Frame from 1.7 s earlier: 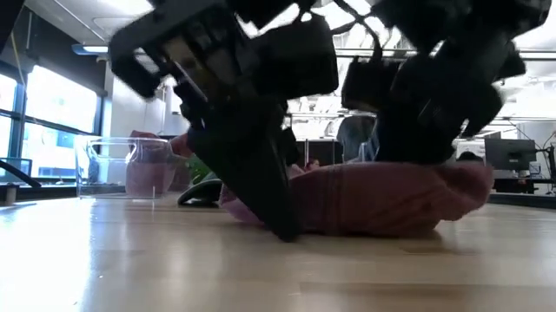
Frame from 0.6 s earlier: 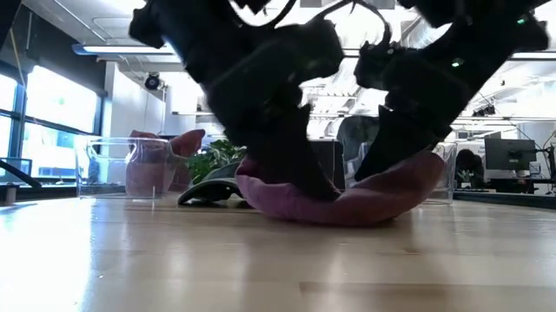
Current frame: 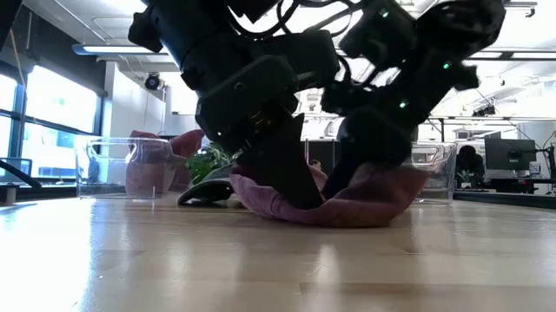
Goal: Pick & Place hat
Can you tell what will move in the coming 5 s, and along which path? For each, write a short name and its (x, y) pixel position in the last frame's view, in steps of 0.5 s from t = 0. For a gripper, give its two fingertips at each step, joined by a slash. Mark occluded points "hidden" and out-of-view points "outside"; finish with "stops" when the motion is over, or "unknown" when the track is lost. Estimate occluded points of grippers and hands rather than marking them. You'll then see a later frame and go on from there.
maroon baseball cap: (330, 192) (323, 190) (316, 188) (313, 189) (316, 185) (331, 184) (341, 184) (343, 184) (344, 175) (329, 131) (279, 74)
dark green baseball cap: (233, 185) (233, 185) (233, 185) (233, 185) (235, 185) (244, 185) stops
robot's left gripper: (317, 213)/(317, 213) (295, 181)/(295, 181) (224, 188)/(224, 188) (249, 175)/(249, 175) (265, 208)/(265, 208) (279, 162)/(279, 162) (261, 158)/(261, 159) (298, 188)/(280, 211) (302, 206)/(301, 208) (296, 88)/(295, 89) (257, 5)/(257, 5)
robot's right gripper: (321, 198)/(323, 195) (311, 190)/(311, 189) (299, 179)/(296, 181) (294, 200)/(293, 200) (305, 165)/(305, 166) (335, 188)/(337, 187) (387, 115)/(373, 116) (441, 52)/(419, 64) (445, 28)/(424, 43) (478, 9)/(450, 28) (486, 7)/(460, 21)

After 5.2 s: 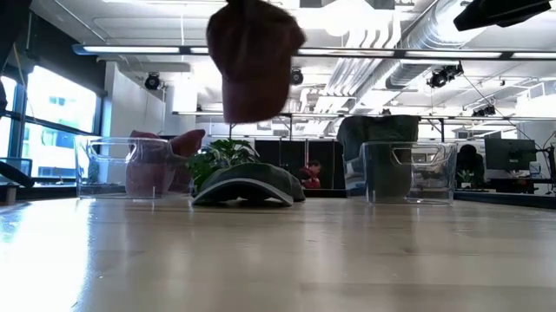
maroon baseball cap: (254, 57) (212, 65) (161, 104) (151, 132) (155, 140) (158, 148) (159, 151) stops
robot's left gripper: (241, 18)/(240, 18) (210, 29)/(210, 29) (155, 61)/(155, 61) (150, 92)/(150, 92) (153, 116)/(153, 117) (157, 99)/(161, 100) (161, 114)/(162, 114) (171, 133)/(171, 133) (192, 58)/(192, 58) (177, 75)/(177, 75) (166, 96)/(166, 96)
robot's right gripper: (484, 11)/(459, 24) (490, 13)/(464, 26) (507, 1)/(477, 16) (501, 1)/(473, 16) outside/(472, 11) (454, 9)/(437, 21) (420, 20)/(408, 31) (416, 10)/(404, 24) (340, 35)/(338, 46) (250, 131)/(257, 134) (248, 151)/(249, 160)

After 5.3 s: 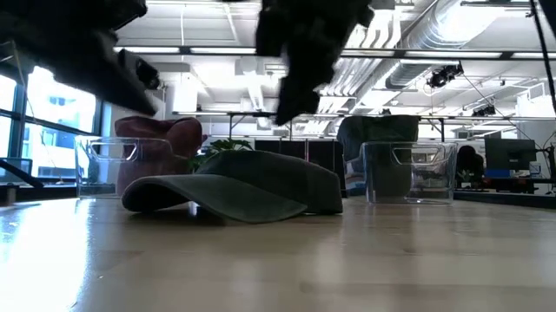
dark green baseball cap: (238, 186) (240, 186) (251, 171) (277, 115) (304, 123) (315, 117) (302, 71) (298, 45) (310, 50) (322, 54) (319, 58)
robot's left gripper: (151, 112)/(151, 112) (134, 158)/(106, 172) (218, 147)/(205, 180) (260, 42)/(261, 42) (273, 61)/(273, 61) (274, 59)/(274, 59) outside outside (275, 19)/(275, 19) (280, 7)/(280, 7) outside
robot's right gripper: (277, 111)/(275, 121) (351, 96)/(350, 97) (386, 67)/(383, 69) (432, 40)/(424, 41) (350, 84)/(349, 77) (296, 94)/(297, 94) (373, 149)/(373, 149) (361, 123)/(361, 122) (368, 116)/(369, 115) (355, 72)/(361, 76) (332, 59)/(332, 59)

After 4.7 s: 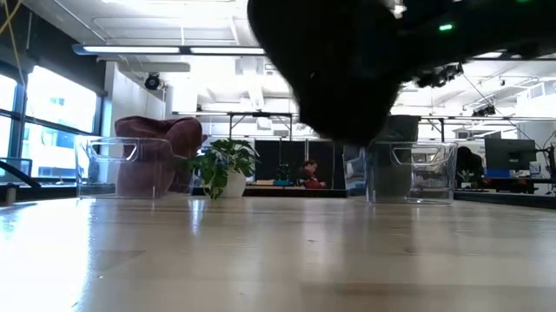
dark green baseball cap: (327, 56) (314, 58) (302, 61) (320, 48) (315, 22) (320, 42) (320, 120) (313, 150) (315, 152) (324, 143) (334, 133)
robot's left gripper: outside outside outside outside outside outside (274, 95)/(274, 95) (255, 127)/(255, 127) (254, 135)/(254, 135) (283, 73)/(283, 73) (288, 98)/(288, 98)
robot's right gripper: (337, 72)/(338, 72) (320, 33)/(321, 34) (336, 24)/(336, 24) (422, 61)/(422, 61) (338, 55)/(338, 55) (319, 45)/(319, 45) (331, 133)/(331, 133) (364, 144)/(364, 145) (386, 172)/(386, 172) (421, 112)/(421, 112) (447, 26)/(447, 27)

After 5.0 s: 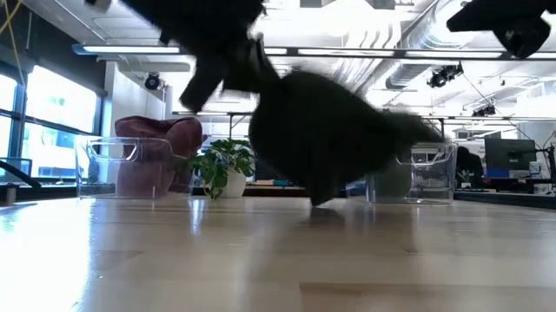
dark green baseball cap: (334, 133) (386, 178) (398, 187) (407, 182) (418, 146) (421, 91) (381, 74) (390, 108) (377, 117) (384, 143) (383, 148)
robot's left gripper: (288, 98)/(288, 98) (279, 109)/(258, 129) (239, 145)/(217, 160) (260, 178)/(248, 194) (228, 186)/(217, 205) (223, 171)/(216, 190) (225, 167)/(220, 186) (224, 171)/(218, 190) (223, 174)/(216, 193) stops
robot's right gripper: (447, 26)/(447, 27) (428, 106)/(430, 116) (411, 140)/(423, 182) (396, 143)/(407, 184) (382, 52)/(382, 58) outside/(392, 3) (382, 27)/(381, 27) (382, 61)/(381, 61) (379, 68)/(378, 67) (387, 105)/(386, 104) (385, 110)/(384, 108)

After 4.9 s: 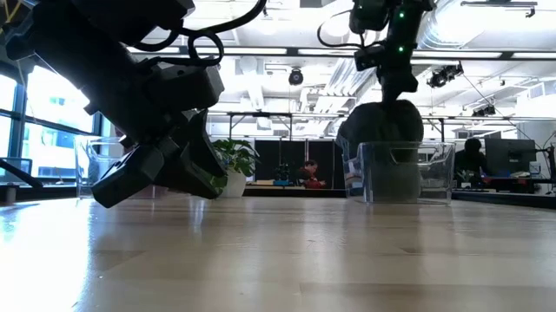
robot's left gripper: (221, 175)/(214, 194) (221, 177)/(214, 196) (224, 175)/(218, 194) (226, 175)/(219, 193) (238, 156)/(237, 169) (195, 69)/(196, 68) (156, 43)/(156, 43) (148, 83)/(148, 83) (150, 87)/(150, 86) (151, 89)/(151, 89) (151, 93)/(151, 93)
robot's right gripper: (386, 108)/(386, 106) (374, 78)/(376, 76) (355, 120)/(355, 120) (357, 95)/(357, 95) (363, 133)/(363, 133) (372, 78)/(372, 79) (443, 10)/(442, 10) (453, 14)/(453, 15) (445, 36)/(445, 36) (440, 67)/(440, 67) (452, 65)/(452, 65)

